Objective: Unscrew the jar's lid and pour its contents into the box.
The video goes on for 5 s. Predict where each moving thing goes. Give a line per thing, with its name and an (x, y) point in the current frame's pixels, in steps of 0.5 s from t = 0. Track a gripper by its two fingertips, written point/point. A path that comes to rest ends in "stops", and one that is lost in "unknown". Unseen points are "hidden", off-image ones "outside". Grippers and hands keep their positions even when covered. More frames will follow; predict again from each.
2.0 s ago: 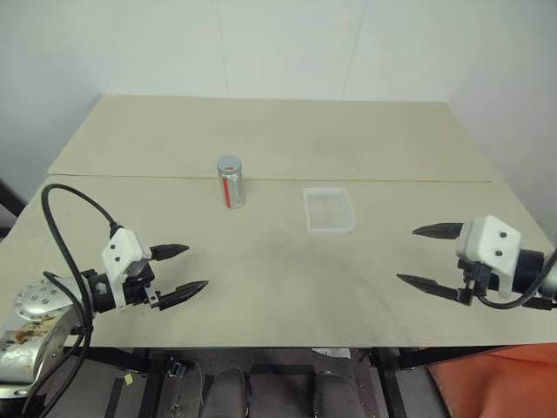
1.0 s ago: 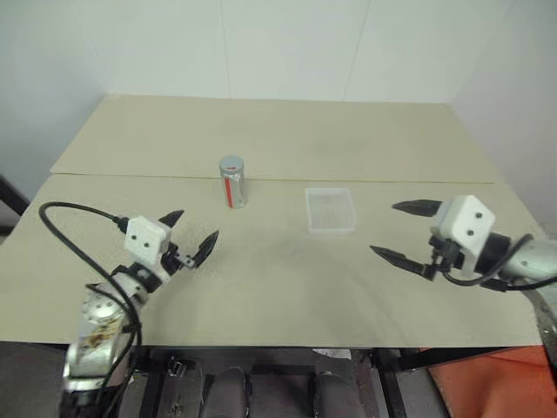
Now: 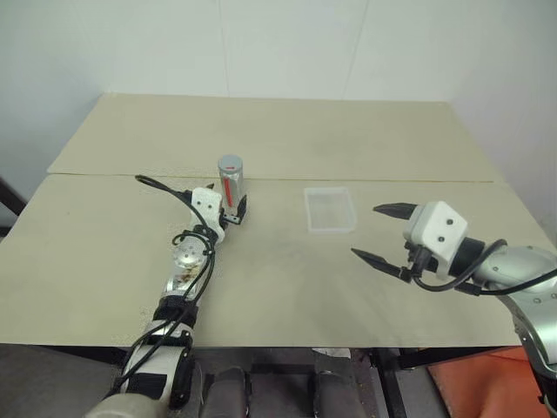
silver jar with red stripe: (231, 185) (231, 185) (231, 185) (242, 189) (259, 195) (282, 211) (289, 213) (293, 215) (292, 217) (294, 233) (298, 241)
grey lid with red arrow: (230, 164) (230, 164) (230, 164) (240, 168) (258, 175) (280, 191) (288, 192) (293, 192) (292, 195) (294, 212) (299, 221)
left gripper: (213, 184)/(246, 194) (219, 179)/(252, 189) (219, 177)/(252, 185) (231, 182)/(257, 192) (250, 190)/(268, 202) (273, 206)/(289, 222) (280, 206)/(295, 225) (285, 207)/(300, 226) (283, 209)/(299, 228) (283, 227)/(301, 244) (289, 233)/(308, 252)
right gripper: (372, 209)/(351, 249) (380, 205)/(355, 245) (385, 205)/(360, 245) (374, 198)/(347, 237) (355, 187)/(324, 223) (306, 188)/(272, 215) (309, 176)/(272, 199) (303, 178)/(272, 196) (300, 180)/(273, 199) (295, 196)/(278, 223) (292, 204)/(291, 239)

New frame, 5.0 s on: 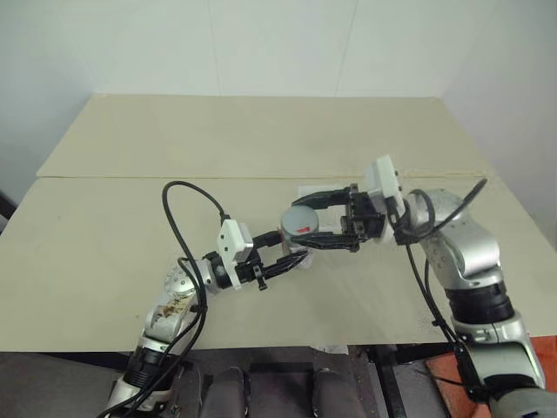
silver jar with red stripe: (298, 241) (301, 240) (305, 238) (303, 234) (301, 226) (302, 225) (302, 224) (302, 224) (302, 226) (303, 230) (304, 231)
grey lid with red arrow: (299, 221) (302, 220) (308, 218) (305, 214) (302, 206) (303, 203) (304, 202) (303, 203) (305, 205) (303, 210) (303, 214)
left gripper: (289, 233)/(308, 252) (291, 233)/(310, 251) (293, 230)/(313, 249) (292, 228)/(309, 246) (290, 219)/(304, 239) (291, 218)/(305, 238) (291, 218)/(305, 237) (291, 218)/(305, 237) (292, 218)/(309, 235) (294, 223)/(314, 239) (294, 226)/(314, 242)
right gripper: (292, 204)/(291, 239) (289, 205)/(298, 239) (301, 197)/(306, 242) (309, 181)/(277, 215) (316, 180)/(278, 206) (319, 185)/(279, 206) (313, 188)/(282, 206) (311, 188)/(282, 206) (304, 188)/(290, 216) (292, 195)/(294, 227) (287, 197)/(295, 235)

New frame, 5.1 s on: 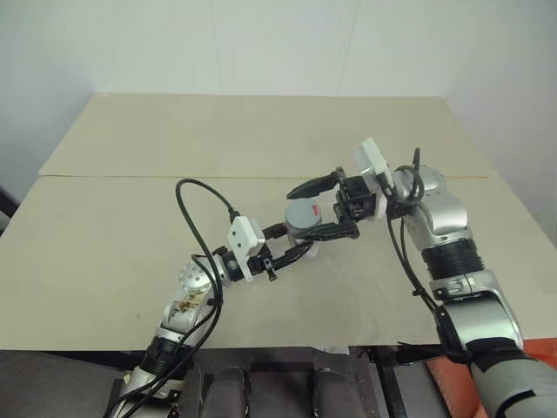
grey lid with red arrow: (303, 214) (304, 215) (308, 217) (311, 217) (311, 215) (310, 216) (313, 215) (314, 214) stops
right gripper: (286, 197)/(295, 236) (295, 192)/(297, 239) (297, 187)/(290, 231) (308, 188)/(299, 231) (324, 190)/(314, 232) (328, 192)/(319, 236) (302, 191)/(293, 237) (302, 185)/(289, 226) (319, 189)/(305, 229) (330, 191)/(315, 230) (332, 192)/(316, 232)

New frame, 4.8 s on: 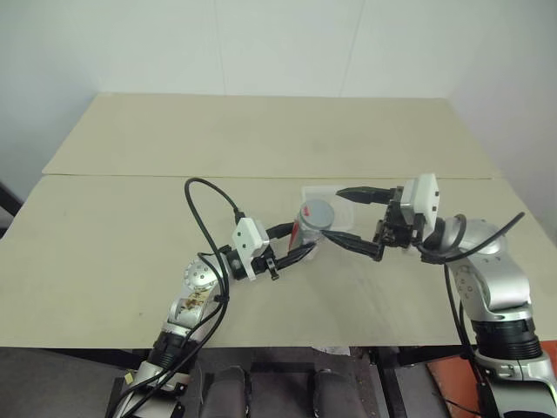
silver jar with red stripe: (311, 233) (311, 230) (312, 228) (312, 228) (310, 228) (306, 220) (295, 201) (285, 183) (305, 163) (320, 169) (318, 168)
grey lid with red arrow: (317, 214) (317, 211) (316, 208) (316, 208) (319, 199) (337, 196) (369, 229) (401, 261) (399, 261) hidden hidden
left gripper: (299, 226)/(316, 243) (299, 224)/(317, 241) (299, 223)/(317, 240) (299, 223)/(317, 238) (299, 223)/(317, 239) (295, 215)/(311, 233) (285, 196)/(300, 214) (276, 177)/(289, 195) (298, 152)/(310, 164) (319, 158)/(330, 162) (316, 158)/(326, 163)
right gripper: (336, 192)/(320, 231) (327, 192)/(310, 234) (319, 189)/(300, 227) (316, 191)/(299, 220) (319, 184)/(303, 208) (342, 184)/(323, 199) (383, 218)/(358, 231) (423, 253)/(392, 262) (388, 217)/(354, 233) (380, 230)/(345, 246) (379, 228)/(344, 244)

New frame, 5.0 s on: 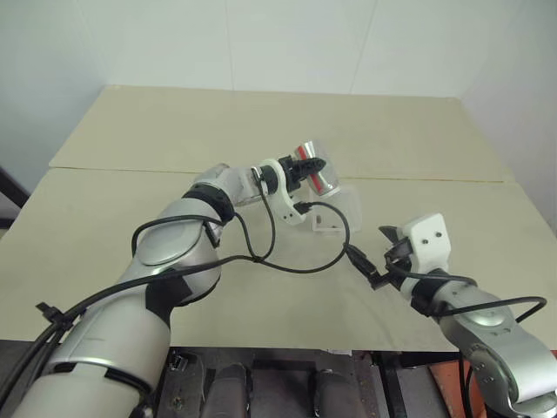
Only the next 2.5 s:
silver jar with red stripe: (318, 168) (291, 151) (251, 199) (245, 220) stops
small brown pellet: (319, 219) (313, 224) (311, 225) stops
left gripper: (316, 158)/(326, 163) (279, 152)/(296, 160) (240, 199)/(261, 206) (233, 219)/(256, 226) (218, 235)/(250, 249) (198, 282)/(228, 299)
right gripper: (379, 228)/(344, 244) (378, 231)/(342, 246) (358, 230)/(327, 248) (355, 230)/(325, 248) (357, 232)/(328, 251) (363, 235)/(337, 259)

